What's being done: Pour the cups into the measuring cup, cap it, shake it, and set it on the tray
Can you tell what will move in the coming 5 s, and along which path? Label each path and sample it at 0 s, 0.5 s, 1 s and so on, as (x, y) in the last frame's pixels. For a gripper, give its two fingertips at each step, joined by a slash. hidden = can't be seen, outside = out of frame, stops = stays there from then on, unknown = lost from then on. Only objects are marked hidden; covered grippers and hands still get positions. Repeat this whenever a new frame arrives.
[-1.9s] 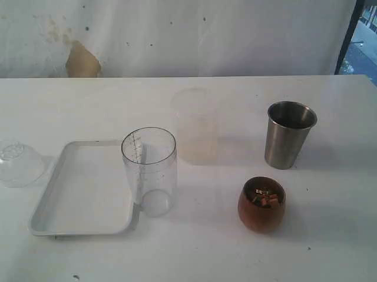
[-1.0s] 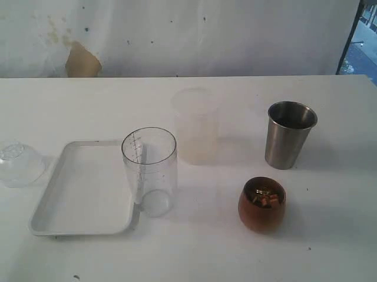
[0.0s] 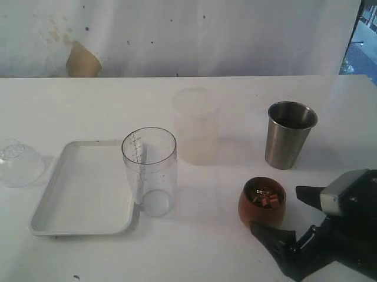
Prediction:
brown wooden cup: (262, 204) (262, 204) (262, 204) (255, 200) (251, 196) (252, 195) (252, 195) (252, 194) (252, 191) (254, 191) (254, 175)
brown cubes and gold coins: (265, 199) (265, 199) (265, 199) (258, 193) (254, 190) (254, 189) (254, 189) (254, 188) (255, 185) (257, 185) (259, 168)
robot's right gripper: (253, 225)/(295, 191) (243, 228)/(280, 197) (236, 213)/(271, 184) (229, 206)/(263, 177) (225, 201)/(257, 172) (227, 206)/(260, 175) (226, 211)/(258, 181) (222, 207)/(254, 177) (224, 199)/(257, 172) (228, 195)/(253, 175) (228, 186)/(253, 163)

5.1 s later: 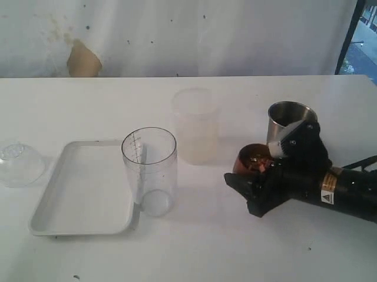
brown wooden cup: (254, 171) (217, 102) (188, 77) (176, 65) (180, 80) (185, 96) (178, 93) (167, 93) stops
brown cubes and gold coins: (259, 164) (220, 95) (188, 69) (174, 59) (176, 75) (183, 100) hidden hidden hidden hidden hidden
robot's right gripper: (228, 179)/(253, 156) (187, 114)/(217, 88) (158, 78)/(187, 55) (146, 84)/(169, 54) (155, 105)/(171, 66) (164, 116)/(174, 76) (162, 120)/(166, 78) (153, 122)/(151, 79) (150, 115)/(147, 71) (148, 109)/(144, 63) (156, 112)/(150, 68)

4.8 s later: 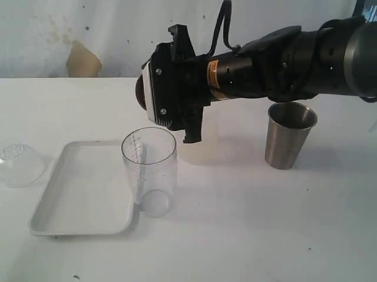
brown wooden cup: (166, 92) (167, 94) (169, 96) (167, 96) (165, 96) (156, 91) (155, 94) (167, 100) (165, 109) (142, 121) (125, 127)
clear measuring cup: (150, 170) (150, 170) (150, 170) (150, 170) (150, 170) (150, 172) (150, 173) (156, 169) (152, 170) (141, 179) (132, 186)
brown cubes and gold coins: hidden hidden hidden hidden hidden hidden (156, 200) (155, 199) (145, 199) (138, 206) (137, 212)
robot's right gripper: (152, 115)/(146, 70) (159, 118)/(149, 76) (160, 118)/(147, 76) (161, 117)/(143, 78) (159, 119)/(139, 80) (156, 118)/(132, 82) (158, 120)/(132, 83) (165, 124)/(139, 89) (169, 132)/(141, 102) (149, 137)/(116, 107) (133, 147)/(99, 116)

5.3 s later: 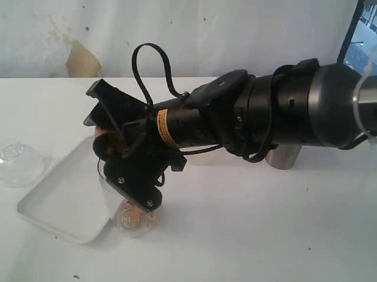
brown wooden cup: (118, 131) (117, 119) (125, 107) (121, 109) (119, 109) (118, 108) (115, 110) hidden hidden hidden (371, 109)
robot's right gripper: (127, 151)/(91, 121) (125, 141)/(90, 107) (135, 127)/(102, 93) (127, 130)/(87, 102) (130, 124)/(85, 106) (131, 121)/(85, 107) (126, 127)/(90, 92) (108, 104)/(102, 46) (177, 18)/outside (341, 4)/outside (353, 96)/outside

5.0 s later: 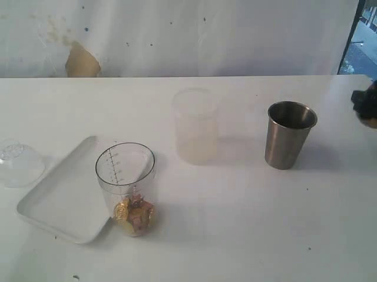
brown wooden cup: (371, 109) (361, 132) (326, 122) stops
robot's right gripper: (353, 96)/outside (336, 124)/(367, 124) (303, 115)/(327, 117) (301, 104)/(330, 104) (324, 25)/(360, 21) (289, 70)/(310, 60) (282, 69)/(313, 62) (281, 104)/(313, 87) (279, 141)/(314, 120) (277, 154)/(311, 133) (269, 152)/(301, 133)

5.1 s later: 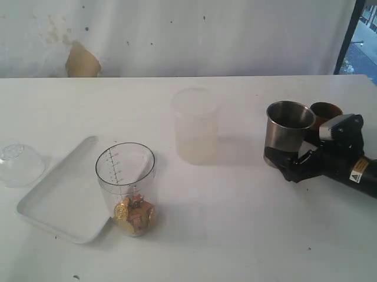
clear measuring cup: (127, 188) (127, 188) (127, 188) (127, 188) (127, 188) (127, 188) (127, 188) (127, 188) (125, 188) (135, 187) (145, 186)
steel cup: (287, 134) (287, 134) (287, 133) (287, 133) (286, 132) (285, 130) (271, 125) (231, 116) (186, 130) (171, 128) (174, 120)
robot's right gripper: (269, 151)/(300, 132) (256, 145)/(285, 125) (254, 142)/(283, 121) (258, 136)/(289, 117) (260, 135)/(289, 117) (262, 134)/(285, 119) (249, 126)/(269, 108) (205, 118)/(223, 97) (156, 139)/(173, 110) (141, 147)/(158, 112) (155, 136)/(172, 100)

